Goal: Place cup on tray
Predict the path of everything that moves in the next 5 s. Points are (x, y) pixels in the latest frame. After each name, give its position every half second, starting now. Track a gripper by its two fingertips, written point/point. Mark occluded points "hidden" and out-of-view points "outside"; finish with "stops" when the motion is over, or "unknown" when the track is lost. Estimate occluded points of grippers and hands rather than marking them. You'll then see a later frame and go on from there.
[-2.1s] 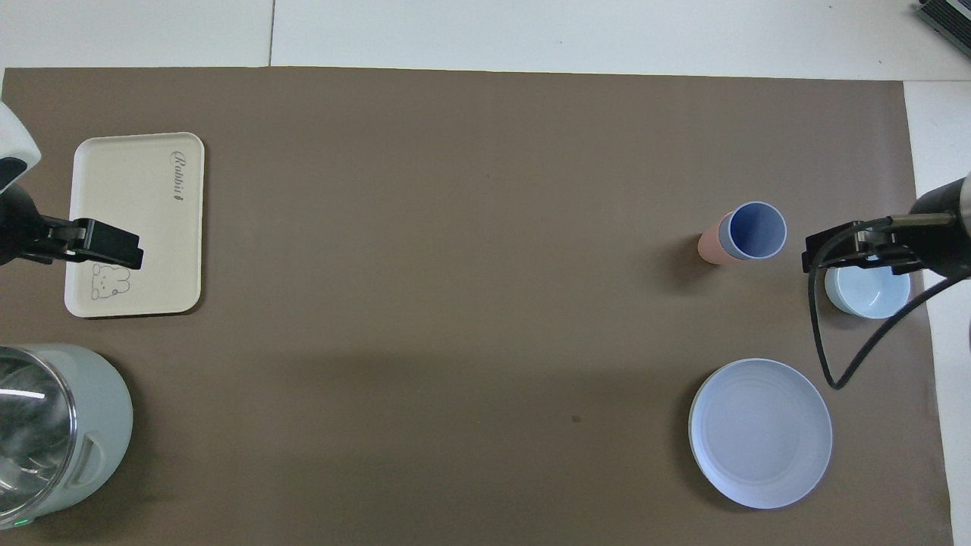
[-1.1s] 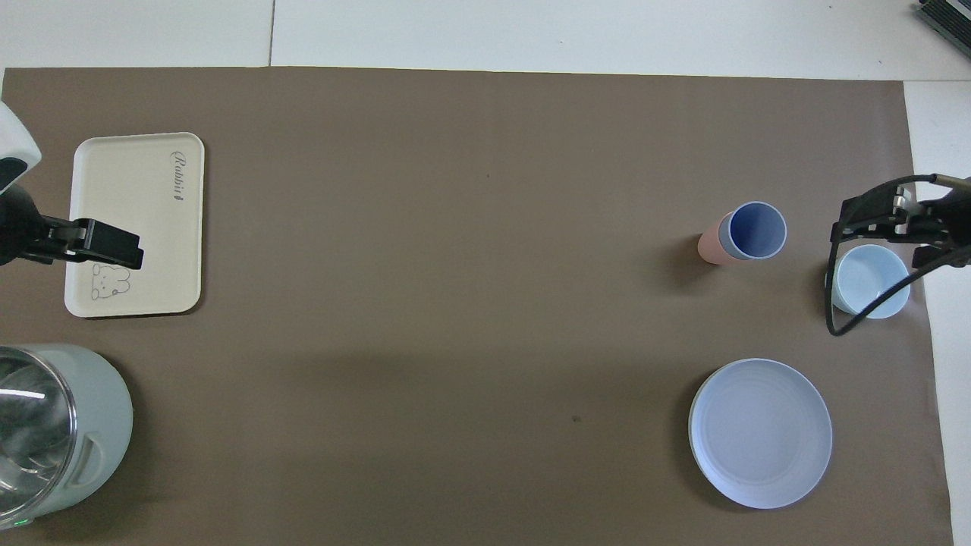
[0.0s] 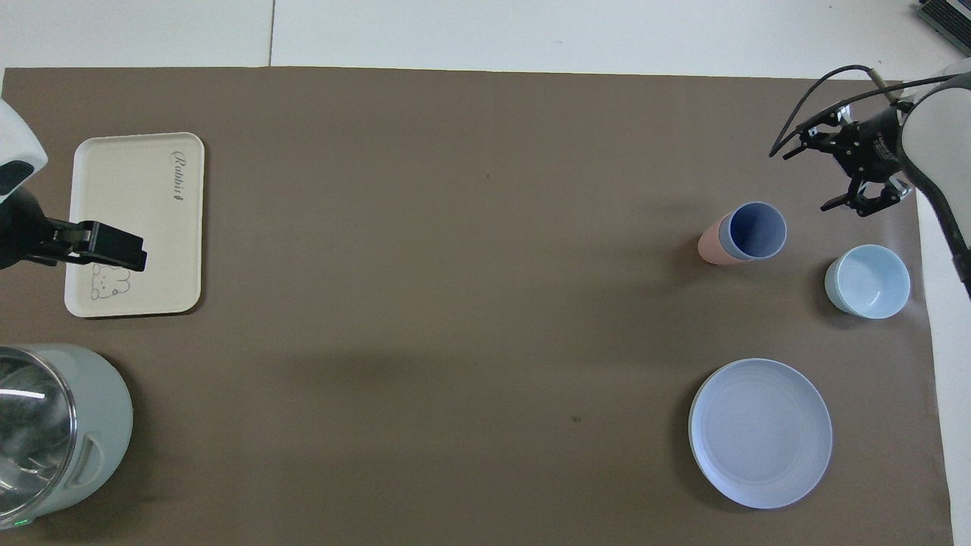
blue cup: (743, 235) (743, 235) (743, 235) (742, 235) (738, 232) (712, 224) (662, 215) (596, 212) (537, 214) (507, 215) (510, 214)
pink cup: (731, 240) (731, 240) (731, 240) (730, 240) (725, 237) (698, 230) (653, 220) (593, 216) (538, 217) (511, 218) (513, 217)
robot's left gripper: (136, 260)/(53, 256) (137, 260)/(54, 256) (139, 261)/(55, 256) (139, 260)/(55, 256) (139, 260)/(56, 256) (139, 260)/(56, 256) (138, 258)/(54, 255) (220, 209)/(144, 232) (435, 206)/(369, 244) (467, 207)/(416, 239) (501, 213)/(456, 240)
robot's right gripper: (820, 206)/(785, 159) (787, 242)/(759, 198) (753, 263)/(730, 217) (743, 269)/(723, 222) (725, 263)/(711, 219) (701, 258)/(689, 216) (646, 247)/(634, 202) (592, 252)/(580, 202) (531, 253)/(523, 202) (513, 251)/(507, 199) (515, 250)/(508, 198)

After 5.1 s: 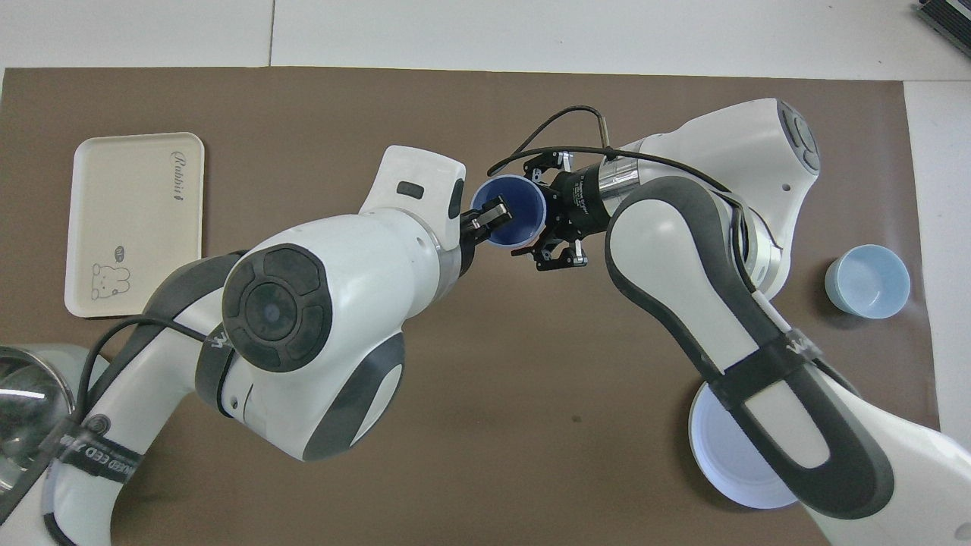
blue cup: (510, 214) (502, 208) (439, 191) (255, 181) (114, 204) (114, 207) (125, 204) stops
pink cup: (513, 217) (513, 214) (529, 209) (602, 196) (698, 219) (716, 231) stops
robot's left gripper: (498, 213)/(459, 237) (477, 217)/(474, 219) (393, 204)/(389, 207) (179, 186)/(176, 188) (72, 208)/(69, 210) (79, 209)/(76, 210) (90, 206)/(78, 209) (89, 191)/(37, 200) (64, 224)/(1, 228) (169, 253)/(100, 254) (214, 282)/(140, 275)
robot's right gripper: (515, 250)/(508, 198) (518, 246)/(512, 194) (525, 241)/(521, 189) (613, 230)/(615, 183) (686, 249)/(688, 206) (708, 260)/(709, 218) (699, 262)/(699, 221) (703, 265)/(705, 213) (720, 263)/(719, 209) (763, 270)/(744, 218) (799, 259)/(752, 228)

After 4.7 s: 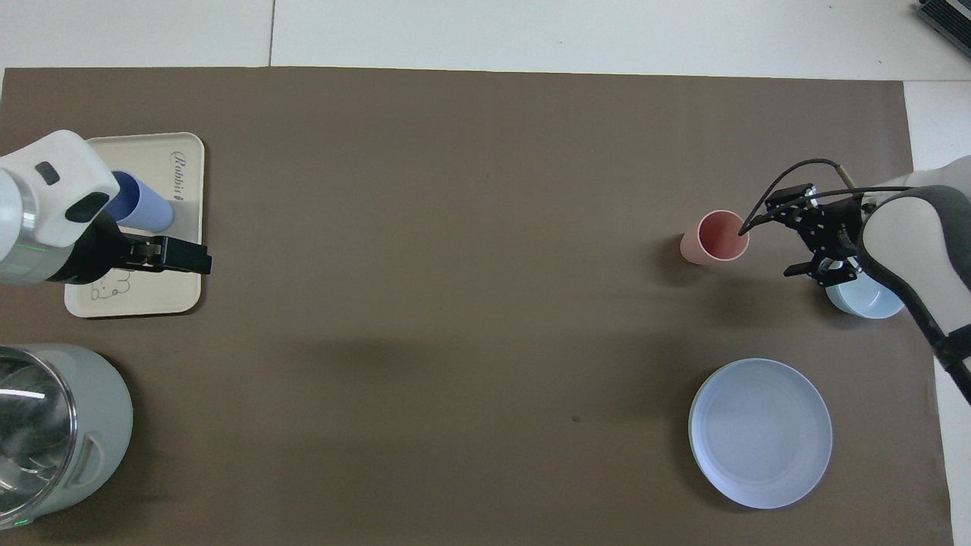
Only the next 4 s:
robot's left gripper: (199, 262)/(129, 260) (177, 275)/(97, 270) (122, 245)/(37, 243) (119, 249)/(34, 247) (71, 273)/outside (100, 263)/(12, 263) (99, 263)/(11, 263) (109, 265)/(23, 265) (109, 266)/(23, 266)
robot's right gripper: (784, 269)/(753, 223) (794, 254)/(740, 232) (777, 265)/(711, 255) (825, 261)/(749, 251) (858, 254)/(775, 245) stops

